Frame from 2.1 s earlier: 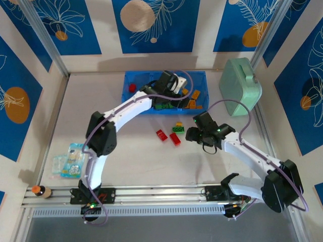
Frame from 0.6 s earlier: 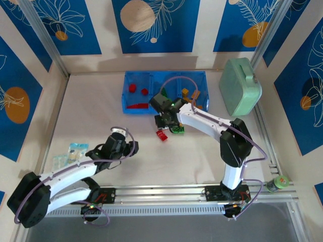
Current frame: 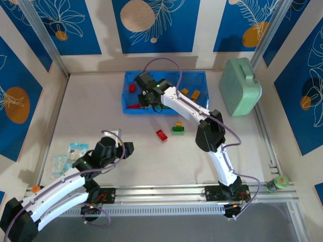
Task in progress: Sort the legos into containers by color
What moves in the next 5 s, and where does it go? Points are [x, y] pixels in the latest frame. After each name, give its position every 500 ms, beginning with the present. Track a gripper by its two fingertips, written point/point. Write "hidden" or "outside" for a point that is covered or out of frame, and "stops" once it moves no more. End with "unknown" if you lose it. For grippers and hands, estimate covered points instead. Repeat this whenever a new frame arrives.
robot's left gripper: [122, 144]/[131, 143] [120, 142]/[130, 143] [120, 143]/[129, 143] [121, 144]/[131, 144] [137, 138]/[148, 140] [154, 132]/[165, 134] [159, 134]/[170, 138] [160, 135]/[164, 137] [141, 112]/[146, 112] [134, 98]/[143, 98] [128, 101]/[140, 102]
robot's right gripper: [145, 104]/[150, 103] [141, 98]/[146, 98] [138, 96]/[143, 96] [134, 94]/[146, 92] [158, 95]/[173, 95] [182, 125]/[196, 127] [183, 125]/[198, 128] [184, 126]/[199, 129] [184, 129]/[199, 132] [182, 133]/[197, 135] [176, 127]/[191, 129]

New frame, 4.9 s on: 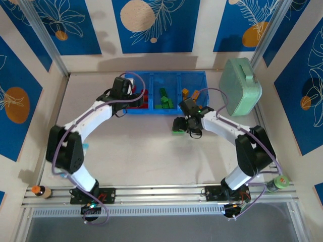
small yellow lego brick: hidden hidden [178, 125] [183, 116] [190, 105] [195, 96] hidden [197, 98] stops
green lego brick: [178, 130] [178, 130] [178, 130] [178, 131] [178, 131] [178, 132] hidden hidden [175, 138] [170, 127] [164, 113]
robot's left gripper: [129, 99]/[141, 99] [125, 119]/[137, 120] [123, 129]/[135, 130] [124, 129]/[136, 130] [134, 131]/[146, 133] [155, 135]/[166, 140] [171, 128]/[182, 134] [175, 126]/[186, 132] [178, 131]/[181, 133] [165, 113]/[168, 114] [159, 89]/[167, 90]
robot's right gripper: [178, 128]/[193, 131] [174, 122]/[185, 123] [176, 123]/[182, 123] [176, 122]/[181, 122] [194, 88]/[199, 89] [191, 91]/[203, 93] [191, 97]/[205, 100] [197, 111]/[211, 114] [202, 111]/[216, 116] [203, 117]/[217, 122] [201, 123]/[215, 128]

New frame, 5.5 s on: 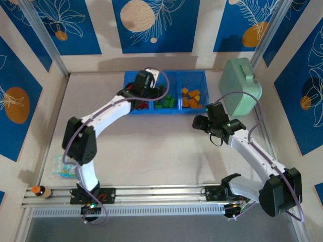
robot's left gripper: [149, 87]/[163, 90] [116, 103]/[133, 106] [96, 119]/[116, 120] [87, 131]/[106, 130] [78, 134]/[98, 129] [76, 136]/[96, 130] [73, 134]/[92, 127] [78, 129]/[97, 123] [85, 122]/[104, 119] [96, 116]/[114, 117] [93, 114]/[110, 114]
robot's right gripper: [198, 123]/[212, 127] [201, 118]/[220, 120] [210, 129]/[229, 130] [211, 135]/[231, 136] [214, 131]/[234, 134] [218, 125]/[236, 130] [218, 122]/[236, 127] [218, 118]/[236, 123] [203, 117]/[221, 116] [205, 112]/[222, 111] [209, 110]/[226, 111]

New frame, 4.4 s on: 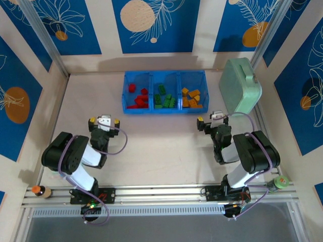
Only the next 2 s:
robot's left gripper: [96, 118]/[114, 119] [92, 114]/[110, 114] stops
robot's right gripper: [202, 117]/[220, 115] [209, 109]/[226, 111] stops

